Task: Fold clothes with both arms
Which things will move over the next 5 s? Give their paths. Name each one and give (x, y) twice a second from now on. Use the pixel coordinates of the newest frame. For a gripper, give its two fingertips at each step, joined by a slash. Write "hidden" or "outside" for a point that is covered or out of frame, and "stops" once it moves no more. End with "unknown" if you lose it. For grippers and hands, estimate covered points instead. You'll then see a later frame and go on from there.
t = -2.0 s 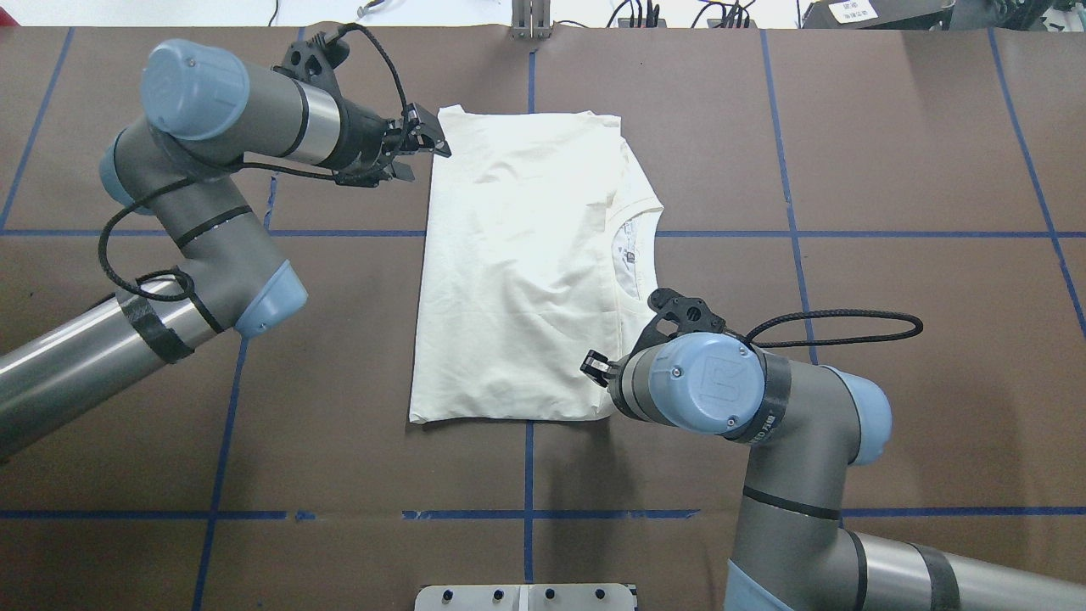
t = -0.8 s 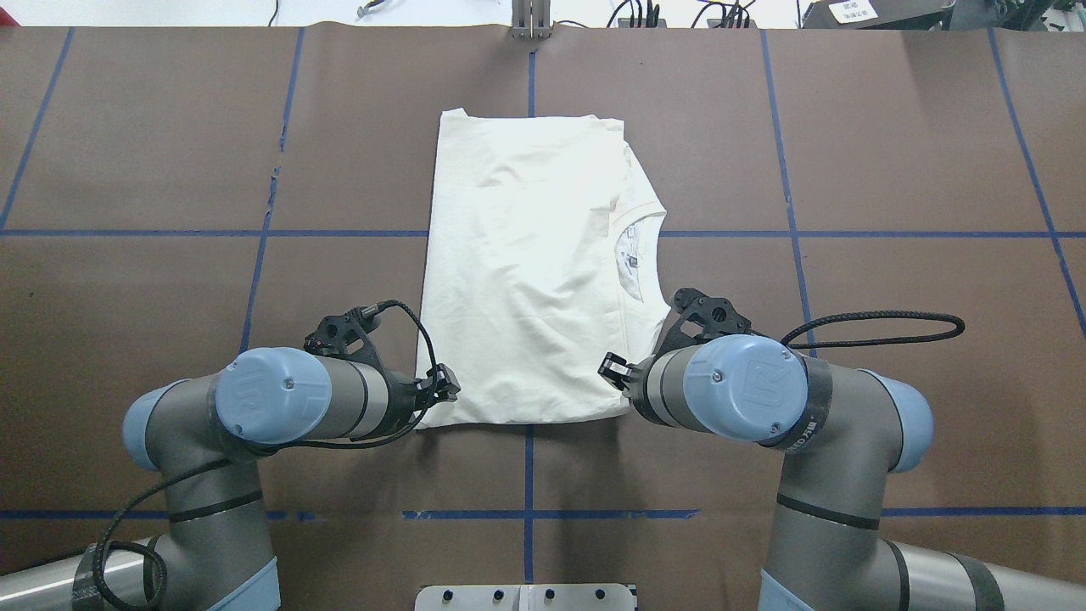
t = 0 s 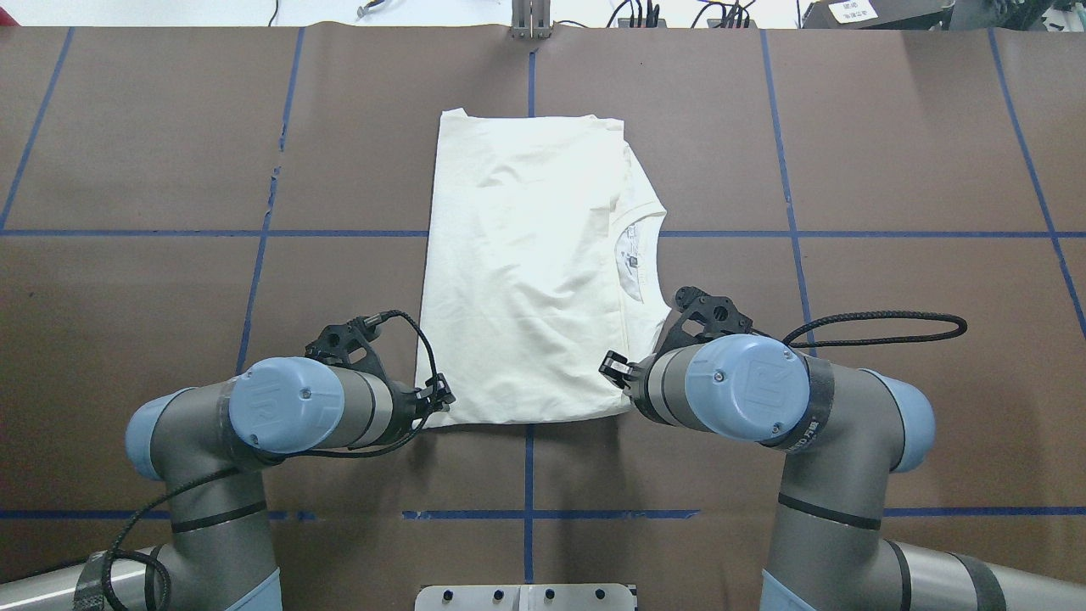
white t-shirt: (535, 270) (535, 270) (537, 275) (549, 323) (550, 290) (559, 262) (563, 251) (563, 245) stops
robot's left gripper: (411, 422)/(445, 404) (427, 415)/(434, 411) (434, 415)/(435, 414) (443, 421)/(445, 420) (448, 324)/(450, 323) (459, 230)/(461, 229) (464, 184)/(465, 183) (441, 156)/(460, 144) (441, 204)/(441, 204) (483, 240)/(483, 240) (488, 285)/(488, 285)
robot's right gripper: (631, 388)/(632, 389) (631, 388)/(632, 388) (628, 394)/(629, 394) (633, 449)/(635, 450) (644, 321)/(645, 322) (648, 229)/(649, 230) (645, 206)/(646, 207) (644, 198)/(646, 198) (644, 194)/(645, 194) (639, 161)/(659, 171) (636, 128)/(690, 159)

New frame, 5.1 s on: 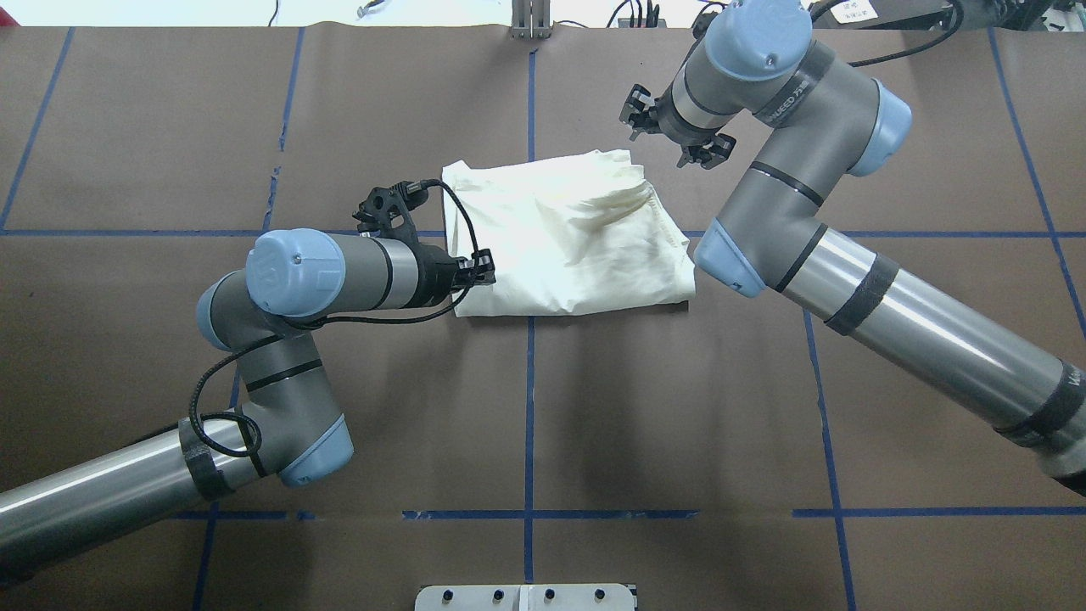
robot's left gripper: (485, 287)/(485, 287) (460, 275)/(460, 275) (421, 267)/(421, 266) (270, 236)/(270, 236) (16, 150)/(16, 151) outside outside outside outside outside outside
robot's right gripper: (637, 127)/(691, 158) (643, 127)/(697, 159) (670, 135)/(725, 166) (814, 131)/(875, 151) (1037, 90)/outside outside outside outside outside outside outside

